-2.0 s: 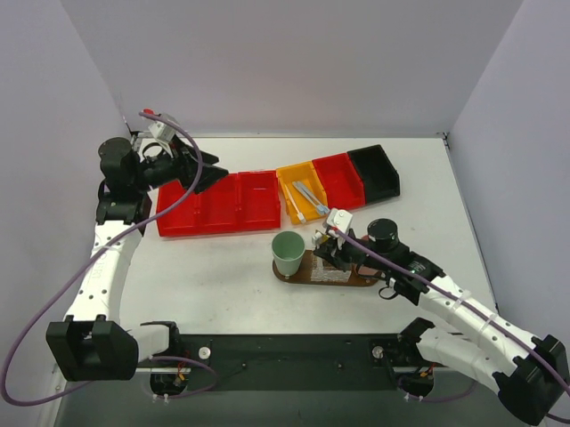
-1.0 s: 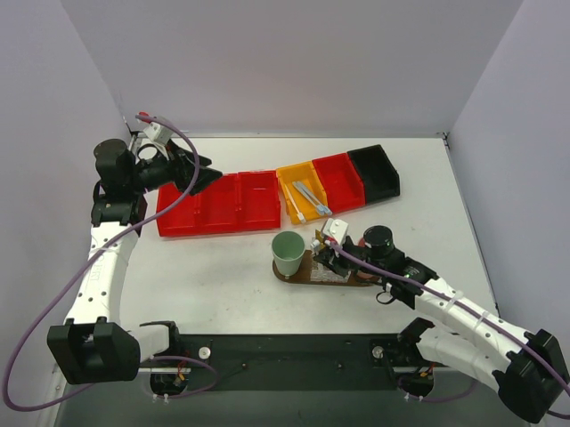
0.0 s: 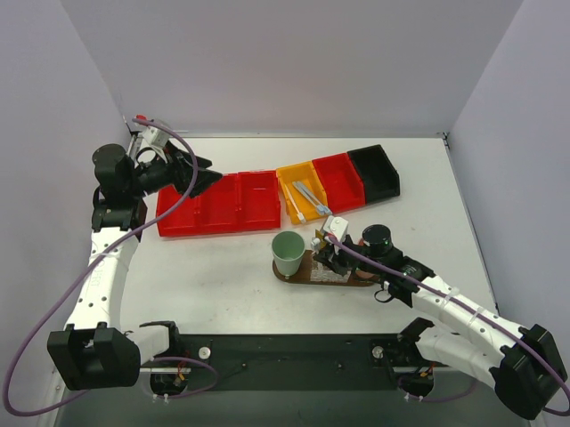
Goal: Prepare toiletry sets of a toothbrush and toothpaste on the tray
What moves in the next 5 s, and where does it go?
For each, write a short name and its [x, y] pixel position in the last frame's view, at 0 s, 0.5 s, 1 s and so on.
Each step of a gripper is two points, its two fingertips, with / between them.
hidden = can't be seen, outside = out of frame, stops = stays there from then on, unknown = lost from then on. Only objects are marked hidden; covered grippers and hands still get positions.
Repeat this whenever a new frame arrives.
robot's left gripper: [211, 162]/[222, 174] [211, 162]/[222, 173] [211, 162]/[222, 174] [211, 162]/[222, 174] [211, 162]/[222, 174] [211, 162]/[222, 174] [211, 162]/[222, 175] [211, 163]/[223, 176] [209, 164]/[222, 177] [207, 176]/[220, 189] [207, 184]/[220, 197]
robot's right gripper: [314, 256]/[314, 256] [314, 256]/[314, 256] [314, 259]/[315, 257] [314, 260]/[315, 258] [314, 261]/[316, 257] [313, 257]/[315, 252] [315, 253]/[318, 248] [322, 235]/[325, 230] [326, 176]/[332, 171] [307, 166]/[312, 163] [307, 186]/[310, 183]

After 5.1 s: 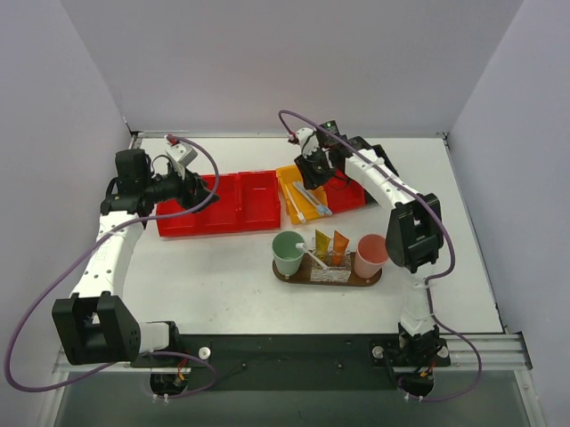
white toothbrush: [296, 204] [296, 204] [296, 204] [296, 204] [296, 204] [297, 204] [299, 203] [302, 193] [312, 175] [333, 165] [345, 171]
robot's left gripper: [207, 184]/[220, 197] [204, 184]/[218, 196] [203, 184]/[217, 196] [203, 184]/[217, 196] [203, 185]/[217, 197] [203, 186]/[217, 199] [203, 186]/[218, 199] [205, 182]/[219, 195] [210, 180]/[224, 189] [223, 183]/[238, 192] [227, 191]/[242, 199]
robot's right gripper: [305, 187]/[309, 184] [301, 199]/[305, 197] [299, 206]/[303, 204] [296, 206]/[299, 204] [294, 212]/[297, 210] [295, 211]/[297, 210] [298, 209]/[299, 209] [303, 202]/[304, 202] [314, 183]/[314, 183] [335, 174]/[335, 174] [350, 179]/[351, 179]

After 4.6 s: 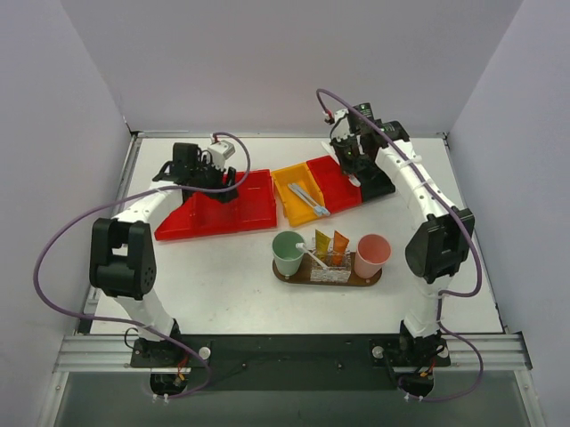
white toothbrush: [341, 165] [347, 173] [351, 175] [351, 175] [349, 177] [348, 179] [350, 175] [338, 180] [324, 191] [317, 200] [317, 202]
long red compartment bin: [216, 205] [217, 202] [222, 194] stops
robot's left gripper: [224, 187]/[239, 195] [228, 192]/[243, 199] [238, 187]/[247, 192] [235, 183]/[242, 186] [232, 182]/[241, 183] [235, 182]/[243, 182] [230, 180]/[249, 180] [235, 157]/[256, 167] [276, 163]/[284, 193] [297, 180]/[296, 210] [296, 183]/[296, 193]
robot's right gripper: [343, 173]/[343, 173] [350, 185]/[350, 185] [354, 180]/[355, 180] [353, 185]/[353, 185] [351, 188]/[352, 187] [351, 188]/[351, 188] [353, 184]/[353, 183] [342, 191]/[342, 191] [322, 207]/[322, 206] [313, 209]/[313, 209] [312, 215]/[312, 215]

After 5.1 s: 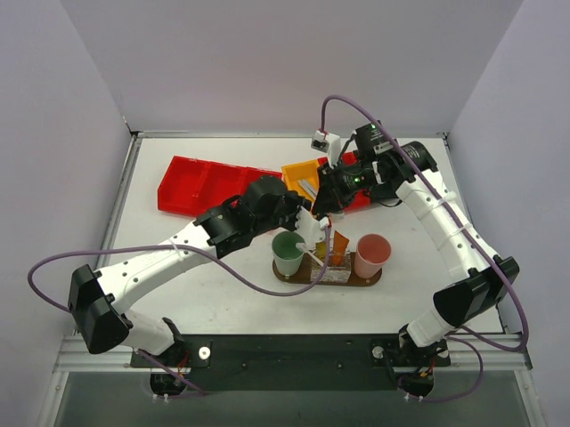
white toothbrush: [318, 202] [320, 202] [318, 207] [320, 188] [328, 182] [332, 182] [335, 184] [336, 184] [334, 184] [337, 190] [344, 220]
robot's left gripper: [295, 192]/[295, 196] [298, 188]/[297, 192] [294, 195]/[294, 199] [297, 183]/[299, 188] [317, 192]/[320, 197] [323, 199]/[325, 204] [329, 205]/[331, 210] [332, 204]/[334, 208] [331, 206]/[333, 211] [323, 198]/[334, 226] [277, 170]/[293, 198]
robot's right gripper: [312, 213]/[312, 213] [310, 215]/[315, 210] [338, 171]/[346, 167] [359, 191]/[368, 183] [355, 186]/[364, 177] [339, 188]/[349, 176] [331, 190]/[340, 181] [330, 186]/[335, 180] [331, 183]/[331, 183] [336, 184]/[336, 184] [344, 212]/[344, 212]

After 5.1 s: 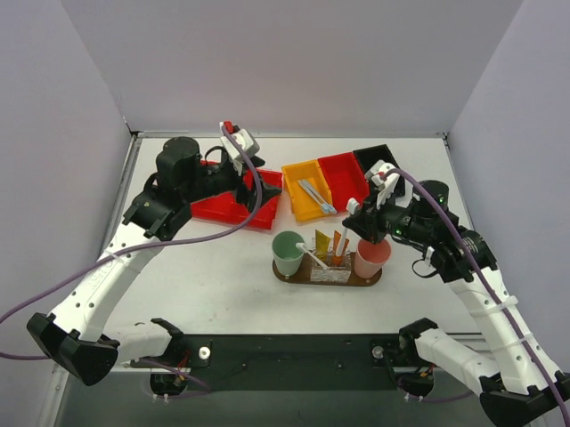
white toothbrush: [346, 228] [347, 243] [346, 239] [345, 245] [344, 246] stops
robot's left gripper: [264, 162]/[283, 189] [239, 153]/[260, 176] [235, 152]/[257, 174] [234, 153]/[256, 175] [231, 153]/[253, 175] [228, 155]/[250, 176] stops
robot's right gripper: [344, 221]/[344, 221] [344, 238]/[344, 238] [344, 235]/[344, 235] [342, 240]/[342, 240] [340, 243]/[340, 243] [340, 243]/[340, 243] [341, 245]/[341, 245] [340, 248]/[340, 248] stops

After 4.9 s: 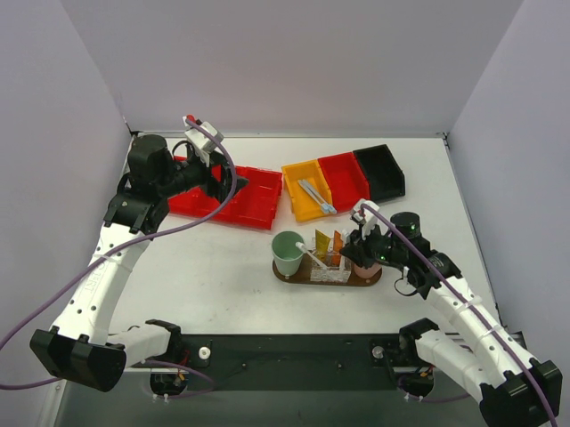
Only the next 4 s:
robot's left gripper: [228, 159]/[249, 180] [228, 159]/[249, 180] [228, 159]/[249, 180] [224, 155]/[248, 177] [212, 143]/[241, 160] [204, 130]/[236, 145] [171, 127]/[208, 131] [159, 129]/[198, 131] [161, 131]/[199, 133]
robot's right gripper: [340, 251]/[341, 250] [340, 252]/[342, 251] [342, 252]/[343, 251] [351, 238]/[354, 235] [370, 208]/[385, 198] [387, 166]/[405, 160] [410, 149]/[437, 147] [421, 146]/[450, 145] [422, 145]/[451, 144]

